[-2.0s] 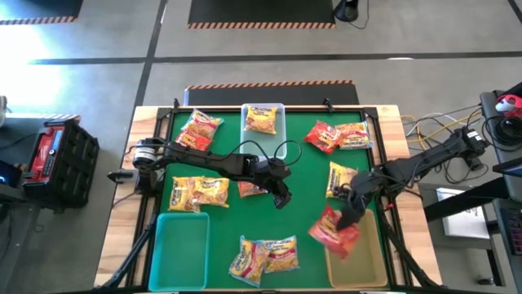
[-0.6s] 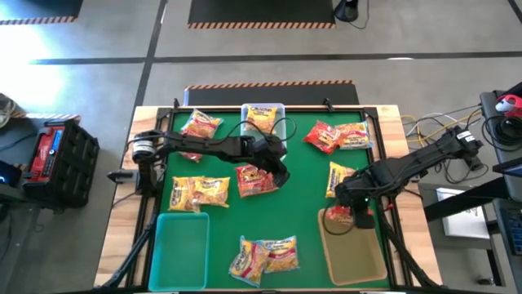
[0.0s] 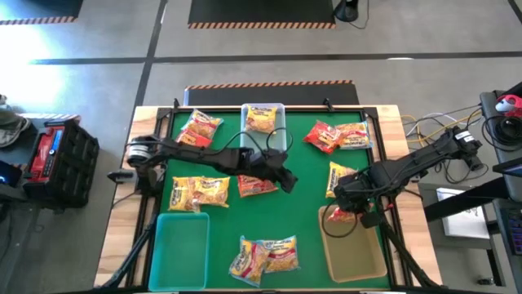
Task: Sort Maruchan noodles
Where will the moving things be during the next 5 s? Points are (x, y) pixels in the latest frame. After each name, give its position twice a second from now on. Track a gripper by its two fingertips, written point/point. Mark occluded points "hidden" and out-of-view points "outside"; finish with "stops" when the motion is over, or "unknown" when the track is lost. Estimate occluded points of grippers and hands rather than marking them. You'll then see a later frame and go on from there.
blue-edged noodle packet: (249, 261) (249, 261) (249, 261) (249, 261) (249, 261) (249, 261) (249, 261) (253, 250) (261, 228) (267, 211) (265, 214)
robot's left gripper: (294, 175)/(298, 179) (293, 183)/(298, 186) (287, 181)/(293, 183) (275, 191)/(280, 195) (257, 225)/(261, 229) (239, 261)/(244, 265) (241, 271)/(246, 275) (242, 262)/(247, 267) (250, 228)/(255, 232) (252, 222)/(257, 226) (249, 220)/(254, 224)
robot's right gripper: (352, 213)/(352, 212) (358, 211)/(355, 206) (354, 199)/(352, 195) (322, 183)/(322, 178) (296, 198)/(297, 193) (283, 223)/(283, 218) (266, 229)/(267, 223) (265, 229)/(265, 224) (279, 226)/(278, 220) (282, 215)/(282, 209) (275, 214)/(275, 208)

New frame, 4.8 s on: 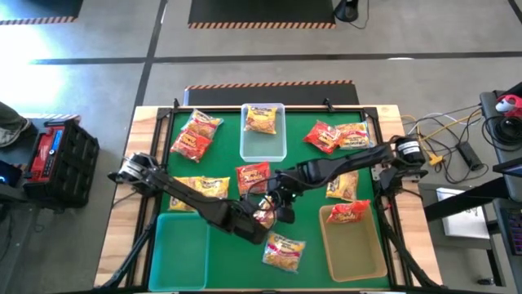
blue-edged noodle packet: (264, 213) (265, 216) (261, 216) (262, 215) (264, 215) (265, 217) (266, 217) (265, 216) (265, 216) (259, 219) (239, 230)
robot's left gripper: (251, 220)/(256, 224) (246, 214)/(249, 220) (242, 208)/(245, 213) (247, 205)/(249, 209) (250, 205)/(253, 208) (256, 206)/(260, 211) (264, 210)/(268, 216) (262, 213)/(266, 219) (260, 216)/(262, 219) (257, 217)/(258, 220) (236, 229)/(235, 233)
robot's right gripper: (272, 210)/(272, 204) (271, 216)/(273, 211) (268, 213)/(271, 209) (269, 220)/(273, 217) (271, 221)/(275, 218) (274, 221)/(277, 217) (274, 217)/(276, 213) (274, 216)/(275, 212) (279, 215)/(281, 211) (291, 212)/(293, 209) (299, 215)/(300, 211)

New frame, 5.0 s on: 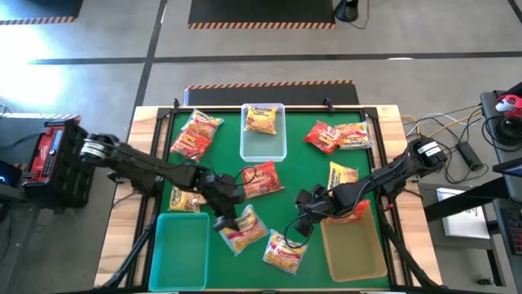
blue-edged noodle packet: (242, 229) (196, 237) (188, 231) (182, 225) (178, 219) stops
robot's left gripper: (239, 228)/(238, 232) (189, 236)/(188, 240) (176, 223)/(175, 228) (172, 220)/(171, 224) (173, 217)/(172, 221) (174, 217)/(173, 221) (174, 217)/(174, 225) (180, 217)/(181, 226) (211, 212)/(215, 220) (210, 194)/(215, 200) (192, 184)/(197, 187)
robot's right gripper: (298, 214)/(300, 211) (296, 222)/(298, 218) (292, 219)/(294, 216) (292, 217)/(293, 214) (291, 217)/(293, 214) (291, 217)/(293, 214) (291, 217)/(293, 214) (289, 213)/(291, 210) (275, 213)/(277, 210) (271, 208)/(273, 205) (254, 204)/(256, 202)

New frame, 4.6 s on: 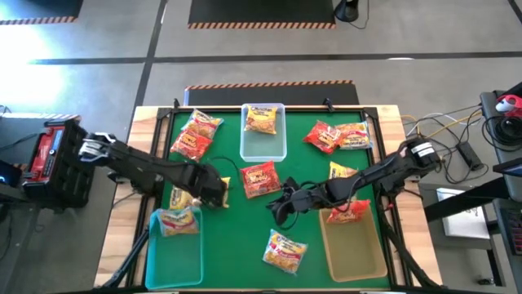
yellow noodle packet: (211, 191) (219, 194) (228, 196) (233, 199) (235, 201) (236, 198) (237, 197) (237, 197) (237, 197) (238, 198) (241, 199)
robot's left gripper: (203, 190)/(208, 194) (197, 185)/(202, 188) (225, 190)/(229, 193) (223, 188)/(227, 191) (223, 195)/(227, 199) (222, 194)/(227, 201) (223, 189)/(228, 196) (227, 181)/(231, 190) (226, 181)/(231, 187) (229, 185)/(235, 191) (237, 194)/(242, 200)
robot's right gripper: (266, 206)/(268, 204) (249, 204)/(251, 202) (246, 207)/(248, 205) (241, 216)/(243, 213) (250, 211)/(253, 208) (254, 206)/(256, 204) (241, 209)/(244, 207) (245, 211)/(248, 209) (243, 213)/(245, 210) (247, 208)/(250, 206) (252, 206)/(255, 204)

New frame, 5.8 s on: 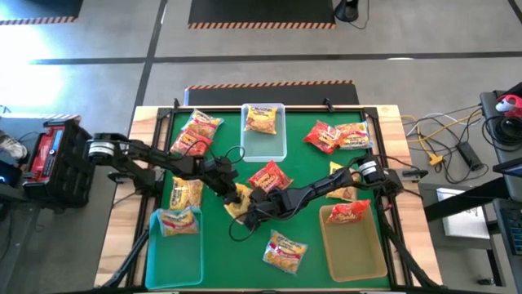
yellow noodle packet: (241, 202) (244, 196) (247, 191) (252, 170) (254, 139) (255, 129) (261, 127) stops
robot's left gripper: (239, 201)/(240, 202) (242, 201)/(242, 201) (247, 193)/(247, 193) (251, 164)/(251, 164) (250, 133)/(250, 133) (249, 130)/(249, 130) (256, 127)/(256, 127) (261, 125)/(261, 125) (261, 119)/(261, 120) (254, 108)/(254, 114) (257, 100)/(259, 106)
robot's right gripper: (255, 211)/(258, 208) (263, 207)/(265, 204) (277, 201)/(279, 198) (285, 196)/(287, 193) (275, 185)/(277, 182) (280, 158)/(282, 155) (276, 144)/(278, 143) (272, 145)/(275, 144) (267, 141)/(269, 140) (267, 140)/(270, 139) (277, 138)/(280, 137)

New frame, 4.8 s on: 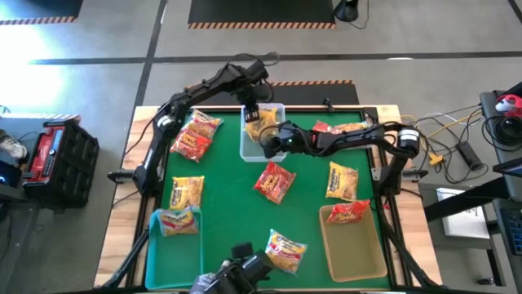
yellow noodle packet: (342, 181) (342, 181) (342, 181) (342, 181) (342, 181) (342, 181) (336, 180) (329, 178) (318, 173) stops
robot's left gripper: (254, 104)/(255, 110) (267, 102)/(269, 107) (279, 126)/(278, 130) (295, 156)/(295, 161) (307, 172)/(309, 177) (311, 162)/(315, 165) (314, 160)/(317, 163) (296, 142)/(298, 145) (291, 155)/(294, 156) (293, 163)/(296, 165) (301, 169)/(305, 172)
robot's right gripper: (268, 140)/(270, 138) (300, 146)/(303, 144) (334, 167)/(336, 165) (347, 176)/(349, 173) (350, 185)/(352, 182) (350, 188)/(352, 185) (340, 188)/(342, 186) (340, 189)/(342, 186) (323, 181)/(325, 179) (326, 185)/(328, 183) (335, 188)/(338, 186)

